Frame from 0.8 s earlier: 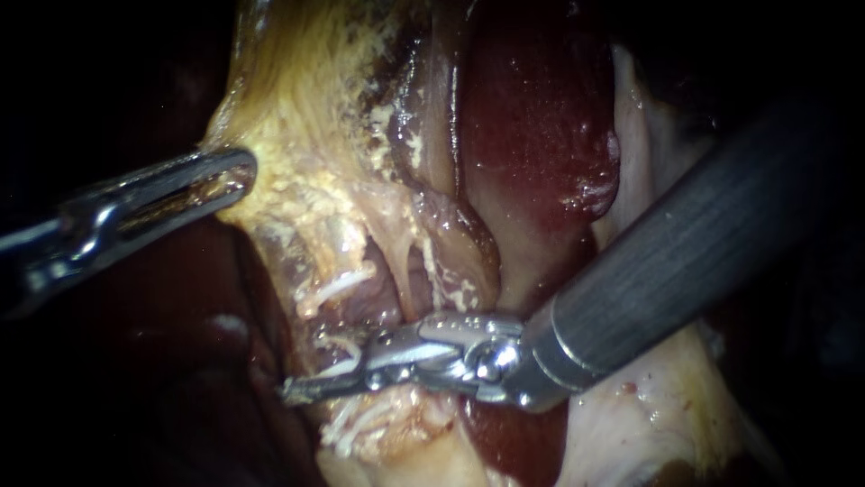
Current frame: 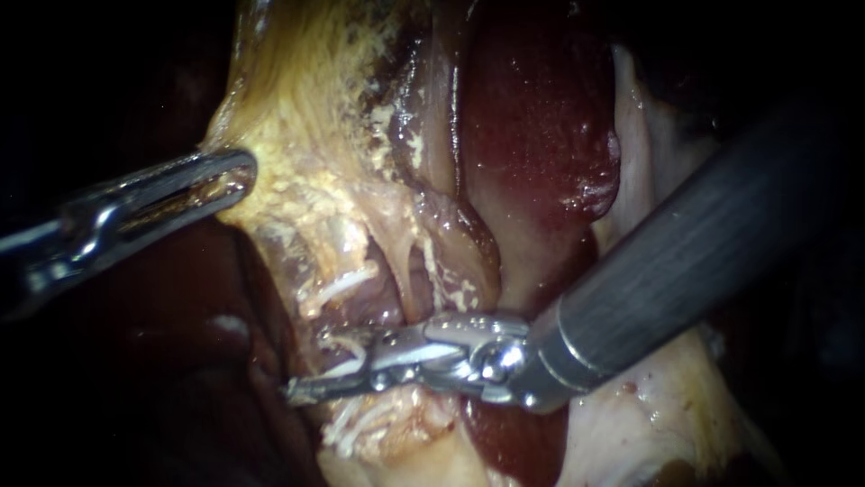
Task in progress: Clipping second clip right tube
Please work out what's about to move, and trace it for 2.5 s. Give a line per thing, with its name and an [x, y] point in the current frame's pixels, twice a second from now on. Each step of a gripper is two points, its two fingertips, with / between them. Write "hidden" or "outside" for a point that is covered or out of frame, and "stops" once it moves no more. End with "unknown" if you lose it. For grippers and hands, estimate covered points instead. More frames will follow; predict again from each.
white surgical clip: [334, 365] [401, 346] [469, 327] [461, 322] [428, 327] [406, 333]
right gripper: [289, 394]/[322, 340] [353, 378]/[377, 322] [417, 362]/[432, 305] [413, 356]/[427, 302] [385, 360]/[400, 306] [365, 354]/[376, 321]

